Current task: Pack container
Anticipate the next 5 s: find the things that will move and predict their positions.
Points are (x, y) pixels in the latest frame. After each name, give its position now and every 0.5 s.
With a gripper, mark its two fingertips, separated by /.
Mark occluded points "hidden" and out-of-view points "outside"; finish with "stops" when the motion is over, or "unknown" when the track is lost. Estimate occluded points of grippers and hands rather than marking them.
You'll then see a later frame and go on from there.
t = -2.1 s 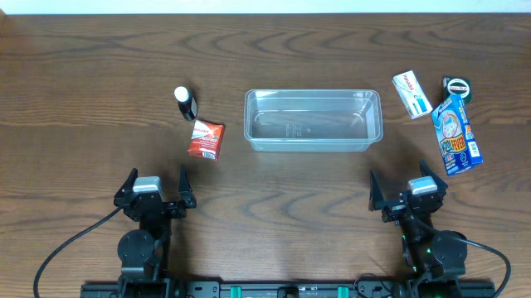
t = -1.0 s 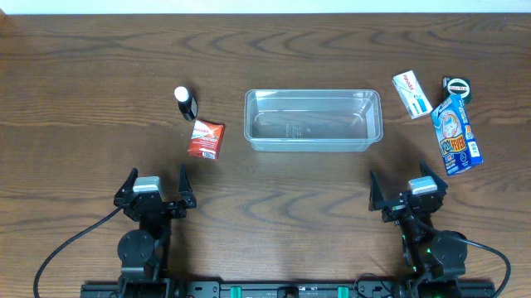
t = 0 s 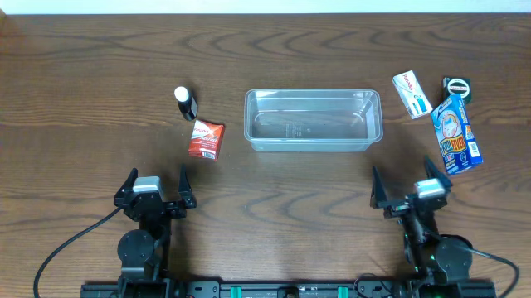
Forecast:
blue Kool Fever box: (457, 134) (457, 134) (457, 134) (457, 134) (457, 134) (457, 134) (457, 134) (457, 134) (455, 128) (442, 99) (415, 78)
robot's right gripper: (376, 167)/(423, 157) (387, 155)/(438, 146) (445, 104)/(497, 102) (460, 119)/(500, 122) (454, 137)/(492, 142) (459, 130)/(479, 133) (452, 130)/(478, 130) (447, 134)/(468, 132) (454, 134)/(463, 133) (458, 130)/(461, 130) (399, 69)/(404, 65)

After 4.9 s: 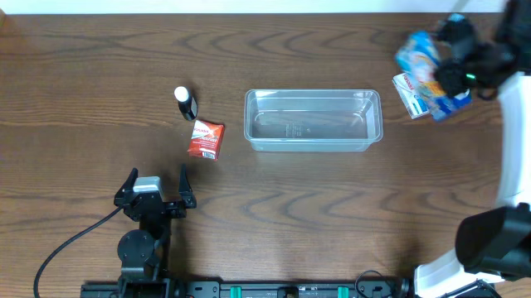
blue Kool Fever box: (432, 76) (346, 87) (328, 107) (335, 119) (340, 128) (340, 132) (340, 132) (339, 132) (341, 133) stops
robot's right gripper: (429, 73)/(433, 70) (329, 85)/(330, 81) (329, 102)/(330, 99) (341, 117)/(341, 113) (337, 126)/(337, 122) (338, 120)/(339, 116) (335, 127)/(335, 124) (338, 131)/(339, 128) (343, 130)/(344, 127) (346, 135)/(346, 132) (346, 130)/(349, 114)

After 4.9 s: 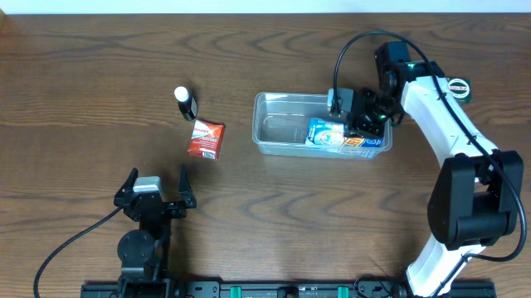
white Panadol box: hidden hidden hidden (412, 94) (412, 94) (412, 94) (412, 94) (412, 94) (415, 88) (420, 77) (425, 67)
robot's right gripper: (347, 136)/(349, 121) (345, 120)/(350, 105) (339, 105)/(348, 96) (406, 93)/(448, 81) (430, 92)/(475, 86) (413, 87)/(451, 78) (397, 100)/(429, 85) (402, 104)/(428, 92) (405, 104)/(426, 95) (407, 103)/(424, 96) (420, 82)/(434, 77)

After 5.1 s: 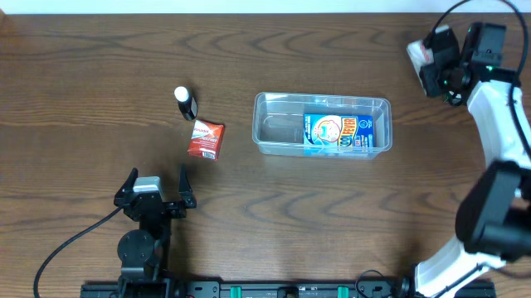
white Panadol box: (426, 65) (374, 71) (344, 102) (342, 118) (341, 120) (335, 117) stops
robot's right gripper: (421, 73)/(437, 67) (362, 96)/(372, 83) (352, 114)/(358, 99) (349, 129)/(352, 114) (348, 128)/(351, 113) (340, 124)/(343, 109) (337, 126)/(340, 110) (334, 132)/(340, 106) (379, 73)/(410, 52) (465, 81)/(508, 87) (437, 90)/(474, 91)

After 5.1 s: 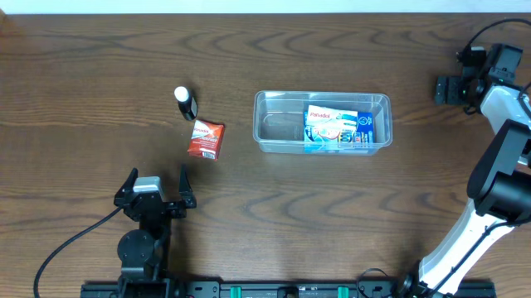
robot's right gripper: (438, 87)/(475, 87) (435, 89)/(471, 91) (441, 91)/(465, 93) (449, 78)/(474, 82) (374, 79)/(399, 79) (351, 101)/(379, 103) (357, 115)/(384, 117) (359, 112)/(387, 112) (354, 117)/(392, 116) (354, 114)/(384, 113) (360, 115)/(360, 115)

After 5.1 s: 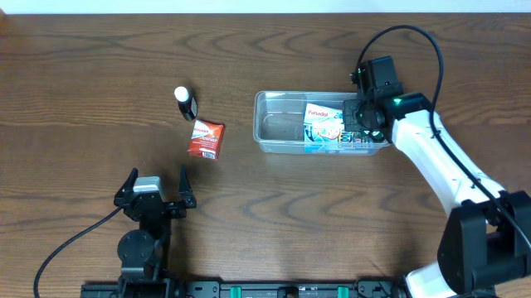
robot's right gripper: (357, 115)/(357, 115) (354, 116)/(354, 116) (357, 120)/(357, 120) (359, 120)/(359, 120) (360, 120)/(360, 120) (358, 120)/(358, 120) (359, 122)/(359, 122) (359, 118)/(359, 118) (343, 108)/(343, 108) (335, 108)/(346, 106) (348, 115)/(367, 110)

